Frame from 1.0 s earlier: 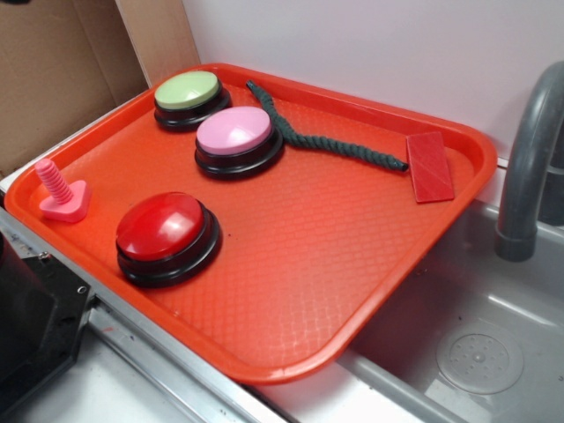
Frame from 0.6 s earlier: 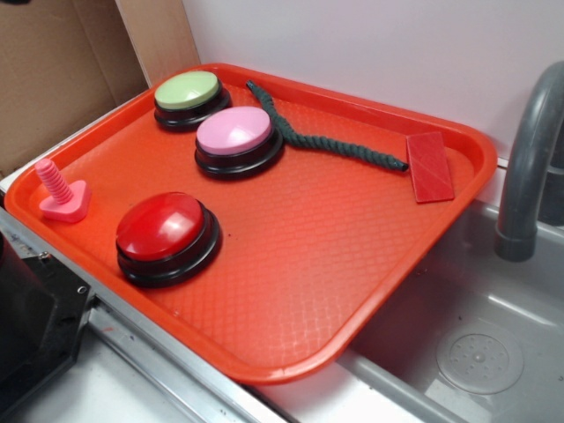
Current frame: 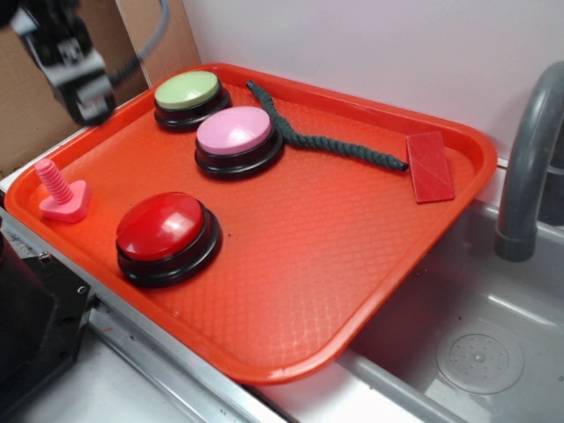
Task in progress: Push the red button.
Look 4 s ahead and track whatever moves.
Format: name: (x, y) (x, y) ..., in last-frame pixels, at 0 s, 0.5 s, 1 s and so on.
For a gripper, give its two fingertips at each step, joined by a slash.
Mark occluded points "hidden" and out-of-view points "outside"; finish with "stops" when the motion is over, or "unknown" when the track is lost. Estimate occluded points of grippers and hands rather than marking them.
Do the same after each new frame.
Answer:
robot's right gripper: (68, 75)/(101, 114) (63, 166)/(91, 207) (117, 177)/(140, 217) (151, 189)/(170, 228) (157, 191)/(176, 229) (112, 131)/(135, 170) (102, 114)/(127, 148) (102, 111)/(127, 143) (95, 97)/(122, 127)

